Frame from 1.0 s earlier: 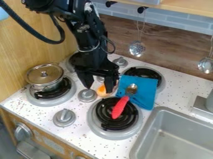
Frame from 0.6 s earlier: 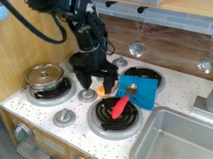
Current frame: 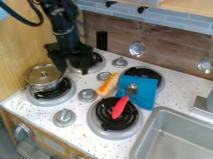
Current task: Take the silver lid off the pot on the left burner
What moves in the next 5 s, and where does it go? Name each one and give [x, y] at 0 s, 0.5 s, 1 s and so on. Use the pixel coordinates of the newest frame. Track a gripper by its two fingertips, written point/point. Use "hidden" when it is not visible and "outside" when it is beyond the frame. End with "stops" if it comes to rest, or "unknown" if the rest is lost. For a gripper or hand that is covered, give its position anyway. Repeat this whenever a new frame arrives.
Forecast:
black robot gripper: [63, 72]/[84, 74] [45, 66]/[66, 66] [42, 66]/[62, 67] [35, 67]/[57, 68] [34, 69]/[55, 70] [34, 69]/[55, 70] [35, 70]/[56, 71] [35, 71]/[56, 72] [34, 72]/[53, 73] [33, 73]/[50, 75] [36, 73]/[47, 75]

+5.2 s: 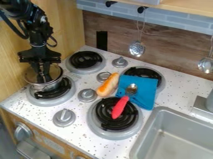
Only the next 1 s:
silver pot lid: [42, 74] [42, 66] [59, 71]
black robot gripper: [38, 73]/[46, 74] [37, 65]/[45, 66] [59, 64]/[64, 65]

